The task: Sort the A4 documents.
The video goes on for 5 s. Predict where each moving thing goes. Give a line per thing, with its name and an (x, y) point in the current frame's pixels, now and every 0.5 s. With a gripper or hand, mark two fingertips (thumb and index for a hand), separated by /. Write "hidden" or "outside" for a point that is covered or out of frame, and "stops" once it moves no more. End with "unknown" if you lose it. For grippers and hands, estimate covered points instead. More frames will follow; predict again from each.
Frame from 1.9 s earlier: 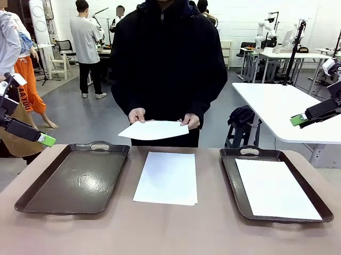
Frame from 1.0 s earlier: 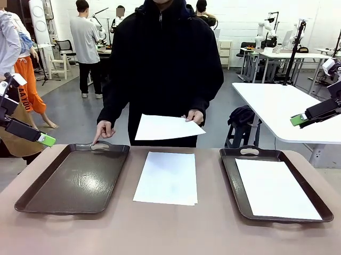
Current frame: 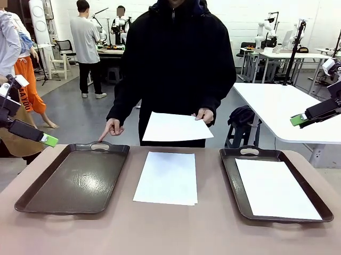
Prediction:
white A4 sheet: (175, 127) (174, 126) (173, 125) (171, 124) (170, 124) (170, 124) (170, 124) (170, 125) (170, 128) (163, 132) (157, 136)
hand on the right: (196, 119)/(192, 115) (196, 119)/(192, 115) (194, 118)/(191, 114) (193, 118)/(190, 114) (192, 118)/(189, 114) (192, 118)/(189, 114) (192, 118)/(189, 114) (193, 119)/(190, 115) (195, 121)/(192, 117) (195, 140)/(198, 140) (205, 146)/(204, 149)
robot's left gripper: (57, 144)/(49, 141) (111, 132)/(100, 141) (133, 113)/(123, 128) (156, 110)/(147, 127) (160, 112)/(154, 130) (159, 114)/(156, 125) (159, 118)/(158, 121) (157, 119)/(157, 119) (158, 118)/(158, 119) (158, 119)/(158, 119) (156, 121)/(156, 121)

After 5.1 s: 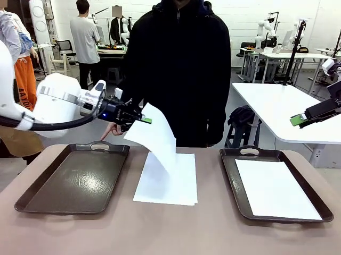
white A4 sheet: (156, 137) (128, 145) (108, 154) (101, 162) (95, 169) (92, 172) (90, 174) (88, 175) stops
hand on the left: (119, 132)/(100, 141) (119, 132)/(100, 141) (119, 132)/(100, 141) (119, 132)/(100, 141) (119, 132)/(100, 140) (119, 131)/(103, 139) (121, 129)/(108, 137) (123, 129)/(114, 136) (133, 136)/(127, 141) (140, 141)/(137, 145) (140, 141)/(136, 145)
robot's left gripper: (152, 122)/(152, 122) (122, 129)/(122, 130) (106, 138)/(106, 138) (97, 150)/(97, 150) (87, 159)/(87, 159) (81, 165)/(81, 165) (80, 164)/(73, 168) (77, 158)/(61, 166) (76, 153)/(58, 163) stops

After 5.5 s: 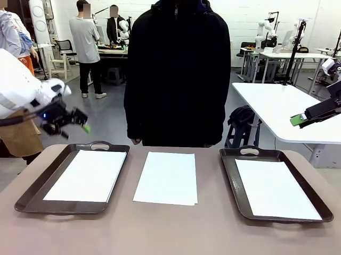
white A4 sheet: (168, 178) (168, 178) (168, 178) (168, 178) (168, 178) (168, 178) (168, 178) (167, 178) (164, 172) (161, 170) (160, 153)
white A4 sheet: (168, 177) (168, 177) (168, 177) (168, 177) (168, 177) (168, 177) (168, 177) (168, 177) (165, 173) (162, 175) (162, 175)
hand on the left: (139, 141)/(135, 145) (139, 141)/(135, 145) (139, 141)/(135, 145) (139, 141)/(135, 145) (139, 141)/(135, 145) (139, 141)/(135, 146) (149, 142)/(144, 150) (153, 146)/(149, 155) (152, 145)/(147, 152) (149, 147)/(143, 148) (144, 138)/(143, 138)
hand on the right: (206, 146)/(207, 148) (205, 145)/(207, 148) (204, 145)/(206, 148) (204, 145)/(205, 148) (203, 145)/(205, 149) (203, 145)/(205, 149) (196, 150)/(201, 157) (190, 152)/(196, 156) (189, 145)/(193, 147) (187, 147)/(190, 148) (183, 137)/(187, 138)
robot's left gripper: (88, 131)/(68, 139) (78, 81)/(68, 89) (82, 120)/(79, 120) (80, 116)/(75, 113) stops

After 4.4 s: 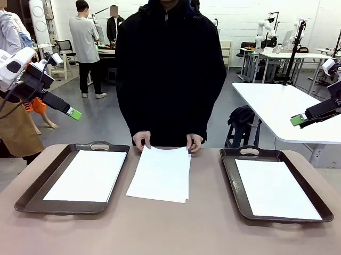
white A4 sheet: (161, 173) (160, 157) (158, 140) (159, 139) (161, 138) (161, 138) (157, 142) (154, 144) (155, 144) (154, 141) (153, 141)
hand on the left: (150, 148)/(143, 150) (145, 140)/(143, 140) (141, 131)/(143, 130) (144, 130)/(150, 128) (147, 129)/(157, 126) (146, 129)/(157, 124) (143, 131)/(155, 125) (143, 130)/(155, 125) (148, 127)/(160, 122) (147, 125)/(159, 119) (146, 123)/(158, 118)
hand on the right: (188, 149)/(191, 150) (184, 139)/(188, 140) (180, 129)/(184, 130) (182, 128)/(184, 127) (183, 128)/(184, 125) (189, 127)/(186, 128) (227, 131)/(237, 138) (241, 133)/(257, 142) (245, 136)/(260, 144) (242, 137)/(257, 147) (239, 134)/(255, 145)
robot's right gripper: (299, 126)/(292, 123) (299, 126)/(292, 123) (299, 126)/(292, 123) (299, 126)/(292, 123) (299, 126)/(292, 123) (299, 126)/(292, 123) (299, 126)/(292, 123) (299, 126)/(292, 123) (299, 126)/(292, 124) (275, 137)/(267, 129) (243, 140)/(239, 124)

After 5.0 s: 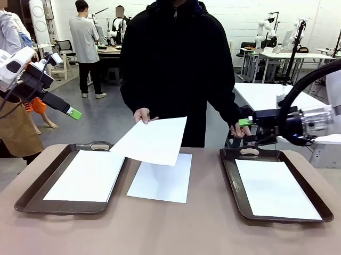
white A4 sheet: (153, 141) (155, 140) (154, 139) (158, 139) (157, 140) (158, 142) (159, 143) (159, 142) (159, 140) (162, 143) (170, 147)
hand on the left: (146, 123)/(158, 118) (147, 123)/(159, 117) (146, 123)/(158, 117) (148, 123)/(159, 117) (148, 124)/(159, 118) (148, 123)/(160, 118) (148, 124)/(160, 119) (149, 124)/(160, 119) (149, 123)/(160, 118) (147, 129)/(157, 126) (146, 140)/(150, 139)
robot's right gripper: (243, 140)/(239, 124) (216, 147)/(213, 129) (195, 149)/(192, 129) (184, 145)/(182, 125) (179, 141)/(177, 121) (178, 142)/(176, 124) (177, 143)/(175, 129) (175, 139)/(174, 131) (175, 135)/(175, 135) stops

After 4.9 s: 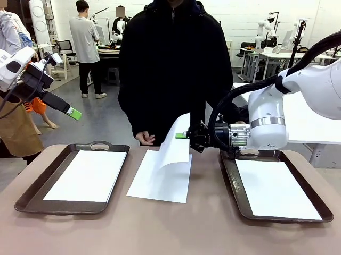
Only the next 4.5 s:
white A4 sheet: (170, 147) (169, 148) (169, 149) (204, 145) (244, 154) (263, 167) (265, 176) (266, 183) (268, 185) (269, 186)
hand on the left: (148, 139)/(154, 137) (139, 144)/(136, 147) stops
robot's right gripper: (177, 137)/(177, 136) (177, 136)/(177, 136) (177, 136)/(177, 136) (202, 133)/(202, 133) (256, 143)/(256, 143) (269, 152)/(269, 152) (275, 161)/(275, 161) (277, 174)/(277, 174) (281, 178)/(281, 178) (284, 181)/(280, 178)

